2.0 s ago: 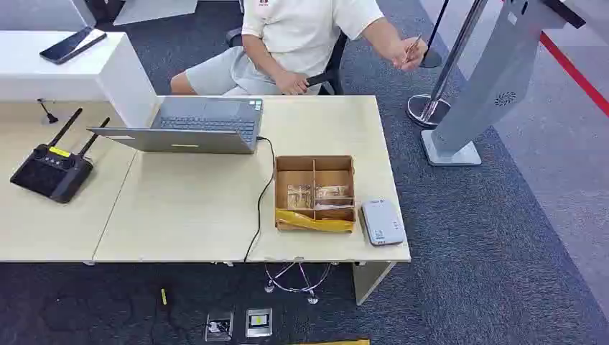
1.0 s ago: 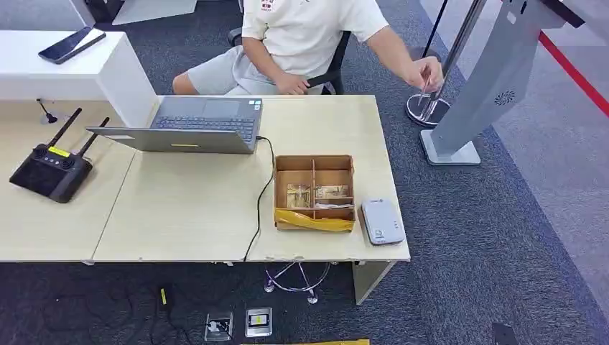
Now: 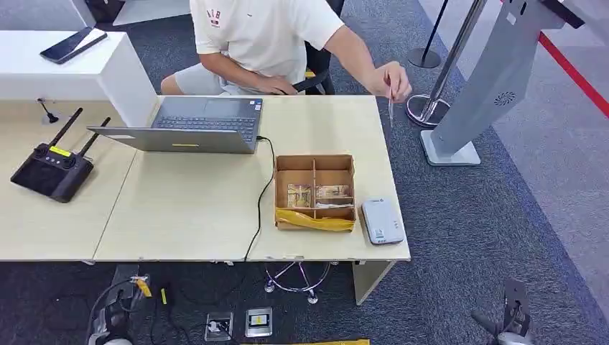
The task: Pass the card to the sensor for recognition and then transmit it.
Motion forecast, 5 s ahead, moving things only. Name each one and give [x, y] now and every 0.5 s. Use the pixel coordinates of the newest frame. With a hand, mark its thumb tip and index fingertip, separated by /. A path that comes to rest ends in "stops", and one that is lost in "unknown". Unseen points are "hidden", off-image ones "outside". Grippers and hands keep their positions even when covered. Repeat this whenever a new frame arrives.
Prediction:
yellow patterned card: [391, 108] [435, 104] [402, 103] [390, 99] [401, 103] [418, 86] [450, 48] [456, 11] [442, 7] hidden hidden
left robot hand: [147, 277]/[126, 282] [156, 231]/[134, 236] [147, 206]/[122, 213] [128, 234]/[105, 240] [84, 283]/[63, 285] outside outside outside outside outside outside
right robot hand: [473, 314]/[507, 301] [479, 222]/[520, 215] [495, 177]/[540, 172] [515, 173]/[565, 169] [539, 177]/[594, 174] [596, 167]/[608, 170] outside outside [469, 6]/[498, 2] [407, 19]/[418, 10] [369, 30]/[370, 18]
human hand on the left: [293, 88]/[294, 94] [308, 87]/[307, 92] [300, 86]/[299, 91] stops
human hand on the right: [388, 94]/[395, 93] [428, 91]/[436, 89] [398, 91]/[404, 90] [386, 88]/[394, 86] [397, 89]/[403, 87] [414, 72]/[421, 69] [443, 42]/[449, 35] [446, 9]/[452, 3] [420, 9]/[424, 5] [369, 23]/[378, 24] [339, 44]/[349, 50]

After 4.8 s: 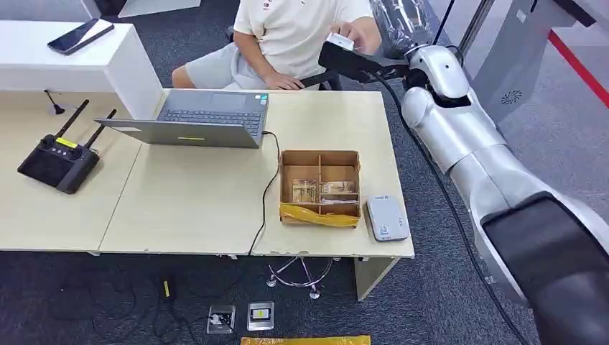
yellow patterned card: hidden hidden hidden hidden [467, 123] [461, 174] [435, 172] [418, 179] [410, 195] [402, 198] [399, 181]
right robot hand: [369, 27]/[370, 14] [370, 36]/[370, 25] [371, 46]/[369, 35] [403, 73]/[402, 63] [466, 129]/[467, 119] [459, 179]/[459, 170] [433, 177]/[431, 168] [417, 183]/[415, 174] [411, 199]/[409, 190] [403, 201]/[401, 192] [400, 185]/[398, 175]
human hand on the left: [303, 83]/[299, 90] [302, 83]/[298, 90] [301, 83]/[297, 90] [298, 84]/[294, 90] [289, 85]/[284, 92] [271, 88]/[264, 95] stops
human hand on the right: [339, 30]/[350, 36] [339, 63]/[347, 70] [339, 96]/[344, 104] [337, 119]/[341, 127] [334, 125]/[337, 134] [332, 127]/[336, 134] [332, 127]/[336, 135] [332, 128]/[336, 135] [332, 128]/[335, 136] [334, 127]/[337, 136] [340, 122]/[343, 134]

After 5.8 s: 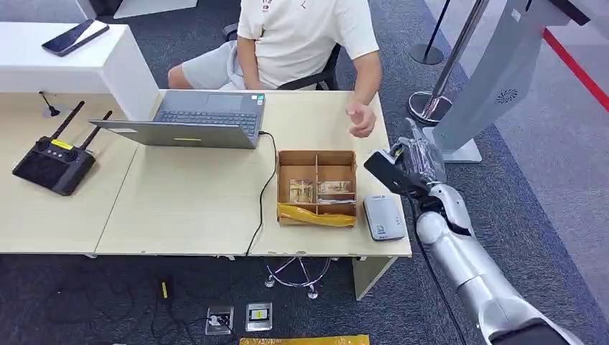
yellow patterned card: [396, 154] [421, 63] [389, 55] [306, 113] [285, 132] [287, 130] stops
right robot hand: [395, 158]/[393, 149] [420, 67]/[419, 56] [407, 50]/[407, 31] [391, 77]/[403, 30] [360, 117]/[383, 74] [359, 154]/[374, 107] [358, 191]/[365, 139] [357, 198]/[367, 145] [353, 210]/[361, 158] [347, 217]/[354, 167] [344, 214]/[351, 164]
human hand on the right: [350, 114]/[353, 131] [391, 74]/[403, 96] [379, 62]/[387, 73] [311, 108]/[311, 116] [294, 126]/[297, 136] [293, 123]/[294, 132] stops

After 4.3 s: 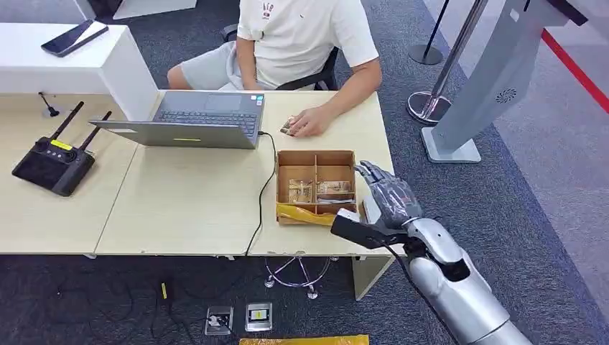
yellow patterned card: [334, 187] [334, 187] [334, 187] [334, 187] [334, 187] [334, 187] [334, 187] [334, 188] [333, 190] [334, 191] [349, 151]
right robot hand: [349, 217]/[356, 168] [344, 216]/[350, 165] [344, 212]/[353, 162] [345, 207]/[355, 160] [345, 203]/[355, 159] [341, 204]/[348, 164] [339, 204]/[344, 166] [338, 201]/[341, 169] [338, 197]/[341, 188] [339, 199]/[340, 189] [357, 156]/[354, 145]
human hand on the right: [290, 122]/[290, 131] [291, 122]/[290, 131] [291, 122]/[290, 131] [291, 122]/[290, 131] [291, 122]/[290, 131] [290, 122]/[290, 131] [290, 122]/[290, 131] [291, 122]/[290, 131] [292, 122]/[291, 131] [302, 114]/[301, 123] [327, 98]/[329, 104]

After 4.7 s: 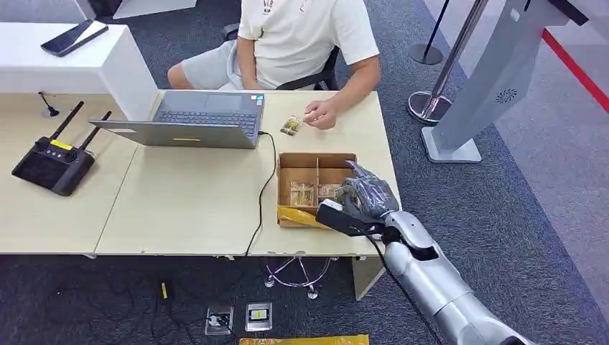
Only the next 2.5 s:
yellow patterned card: [334, 192] [359, 124] [377, 71] [366, 78] [339, 119] [320, 143]
right robot hand: [340, 199]/[340, 190] [368, 127]/[363, 116] [388, 70]/[381, 58] [375, 78]/[372, 69] [377, 92]/[385, 21] [499, 109]/[542, 23]
human hand on the right: [306, 111]/[304, 120] [340, 89]/[346, 94] [366, 72]/[377, 74] [358, 76]/[367, 84] [343, 112]/[339, 130] [332, 132]/[327, 148]

